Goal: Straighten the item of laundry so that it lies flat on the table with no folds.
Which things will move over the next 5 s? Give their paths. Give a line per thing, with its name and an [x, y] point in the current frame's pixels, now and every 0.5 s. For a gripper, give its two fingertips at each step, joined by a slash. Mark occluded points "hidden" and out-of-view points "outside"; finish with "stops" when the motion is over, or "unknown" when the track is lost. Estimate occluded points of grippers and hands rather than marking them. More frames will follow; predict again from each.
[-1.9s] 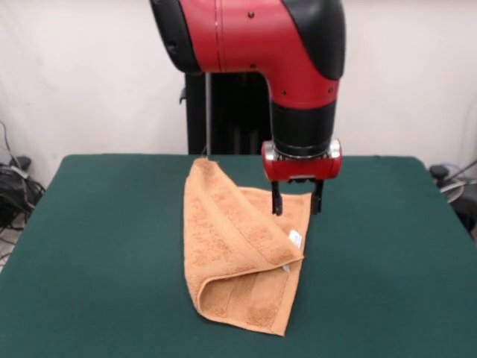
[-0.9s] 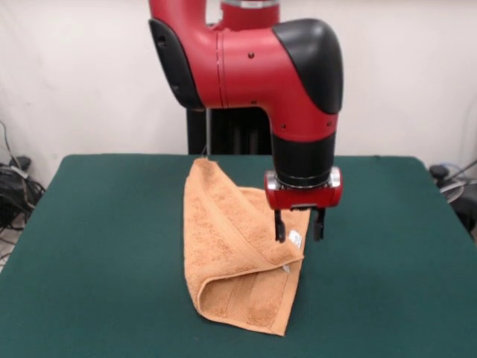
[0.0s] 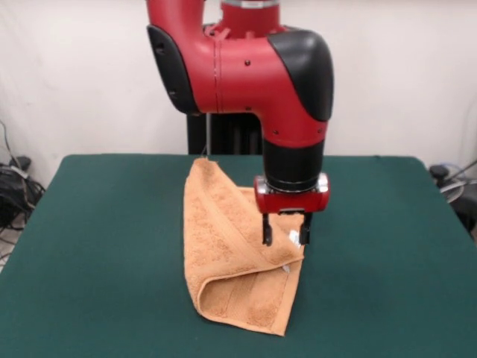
gripper: [303, 240]/[278, 241] [287, 237]/[262, 238] [288, 238]/[263, 239] [296, 241]/[272, 242] [291, 246]/[268, 247] [292, 248]/[268, 249] [293, 246]/[269, 247] [303, 237]/[280, 238] [303, 234]/[280, 235] [303, 235]/[280, 236] [302, 239]/[279, 240]

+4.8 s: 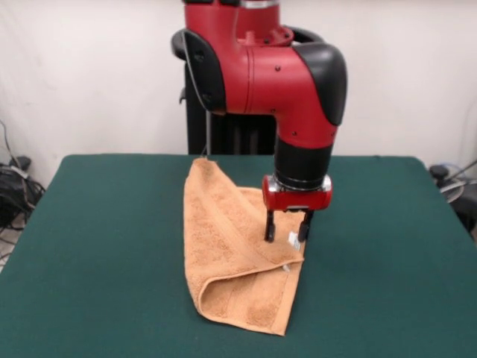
orange towel: [244, 249] [244, 249] [243, 249] [243, 249] [243, 249] [243, 249] [244, 249] [248, 250] [250, 251] [253, 260] [253, 260]
gripper: [301, 236]/[279, 238] [302, 239]/[279, 240] [296, 240]/[281, 241] [286, 240]/[286, 240] [286, 240]/[286, 240] [287, 240]/[287, 240] [289, 221]/[289, 221] [290, 203]/[290, 203] [290, 203]/[290, 203] [303, 203]/[278, 203] [303, 203]/[278, 203]

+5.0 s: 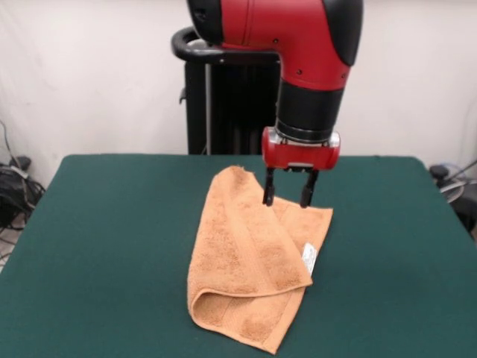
gripper: [303, 203]/[278, 203] [299, 208]/[275, 207] [300, 214]/[277, 214] [300, 216]/[278, 217] [318, 229]/[294, 230] [341, 253]/[316, 254] [344, 275]/[317, 275] [341, 285]/[314, 285] [330, 284]/[303, 284] [328, 283]/[301, 283] [327, 280]/[301, 280]

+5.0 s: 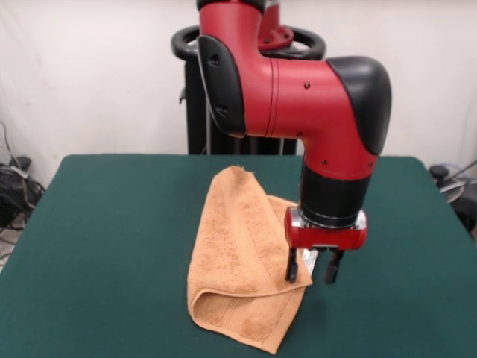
gripper: [327, 280]/[301, 280] [326, 280]/[300, 280] [323, 284]/[298, 284] [323, 284]/[298, 285] [319, 285]/[294, 285] [313, 285]/[288, 284] [308, 284]/[281, 284] [308, 284]/[281, 283] [308, 284]/[281, 283] [308, 281]/[282, 280] [309, 272]/[283, 271]

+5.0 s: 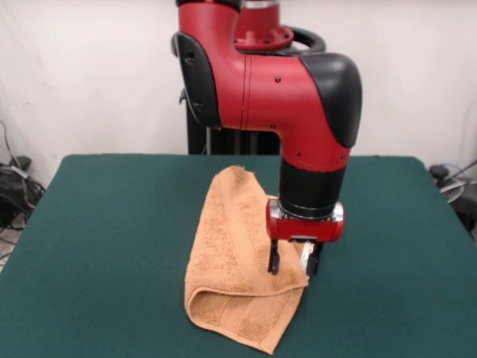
gripper: [309, 271]/[283, 271] [309, 269]/[284, 269] [310, 269]/[284, 268] [320, 269]/[296, 269] [326, 270]/[301, 271] [319, 273]/[294, 273] [314, 275]/[290, 275] [314, 275]/[290, 275] [313, 275]/[288, 275] [289, 276]/[263, 275] [276, 273]/[250, 271]

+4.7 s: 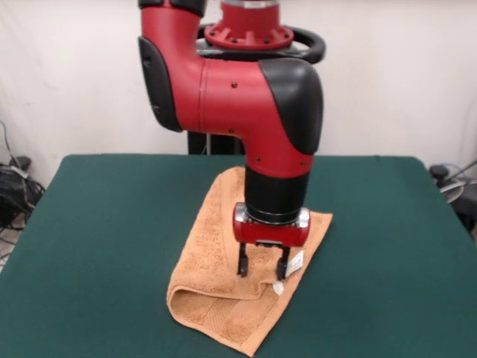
gripper: [279, 275]/[253, 274] [276, 273]/[249, 271] [276, 275]/[250, 273] [291, 274]/[264, 273] [283, 274]/[281, 274] [282, 274]/[282, 274] [294, 274]/[268, 273] [294, 274]/[268, 273] [294, 274]/[268, 273] [294, 275]/[269, 274] [286, 277]/[271, 276]

